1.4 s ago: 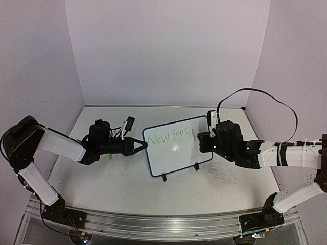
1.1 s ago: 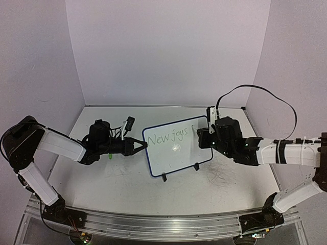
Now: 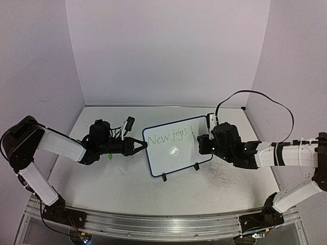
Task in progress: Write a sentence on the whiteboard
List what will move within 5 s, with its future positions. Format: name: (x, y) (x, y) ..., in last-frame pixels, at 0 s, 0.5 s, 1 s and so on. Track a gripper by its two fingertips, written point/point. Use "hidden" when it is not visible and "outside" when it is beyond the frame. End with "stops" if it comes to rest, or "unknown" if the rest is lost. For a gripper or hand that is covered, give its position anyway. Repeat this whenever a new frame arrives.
white marker pen: (198, 138) (199, 134) (197, 135) (197, 135) (202, 131) (201, 133) (200, 134) (201, 138) (203, 137) (202, 135) (200, 134)
robot's right gripper: (199, 138)/(200, 138) (201, 134)/(202, 134) (197, 135)/(198, 135) (198, 134)/(199, 134) (203, 131)/(204, 131) (202, 133)/(203, 133) (201, 134)/(202, 134) (203, 138)/(204, 138) (204, 136)/(205, 136) (203, 134)/(204, 134) (201, 134)/(202, 134)

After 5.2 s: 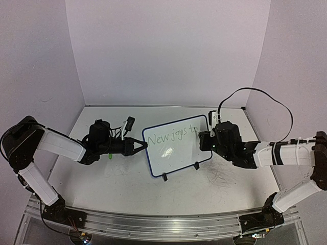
white marker pen: (200, 134) (208, 133) (209, 141) (190, 153) (176, 156) (169, 155) (163, 154) (164, 157) (165, 159) (166, 158) (167, 158)
robot's right gripper: (200, 134)/(201, 134) (217, 123)/(218, 123) (208, 143)/(209, 143) (191, 154)/(192, 153) (178, 153)/(179, 152) (167, 156)/(168, 155) (164, 155)/(165, 155) (165, 157)/(166, 157) (165, 159)/(166, 159) (167, 159)/(168, 158) (169, 157)/(170, 157)

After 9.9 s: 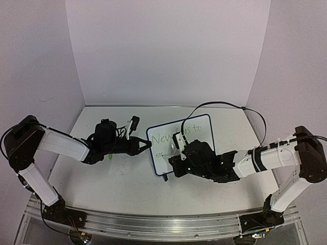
white marker pen: (170, 160) (169, 159) (170, 157) (171, 158) (171, 159) (172, 159) (171, 156) (172, 156) (173, 159) (174, 152) (173, 150)
robot's right gripper: (170, 160)/(172, 159) (170, 159)/(172, 159) (171, 157)/(172, 156) (172, 157)/(173, 157) (172, 159)/(174, 158) (173, 159)/(174, 159) (172, 156)/(173, 156) (173, 156)/(174, 156) (174, 159)/(175, 159) (176, 152)/(178, 151) (174, 150)/(175, 150)

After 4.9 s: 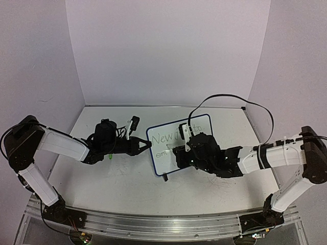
white marker pen: (174, 150) (173, 151) (173, 159) (174, 160) (173, 158) (175, 157) (176, 157) (175, 159) (172, 159) (181, 157) (181, 157)
robot's right gripper: (174, 150)/(176, 150) (174, 151)/(175, 151) (174, 159)/(176, 158) (175, 160)/(176, 160) (174, 157)/(176, 157) (175, 156)/(177, 156) (178, 157)/(179, 157) (176, 159)/(177, 159) (173, 158)/(174, 158) (182, 158)/(183, 157) (182, 157)/(183, 157)

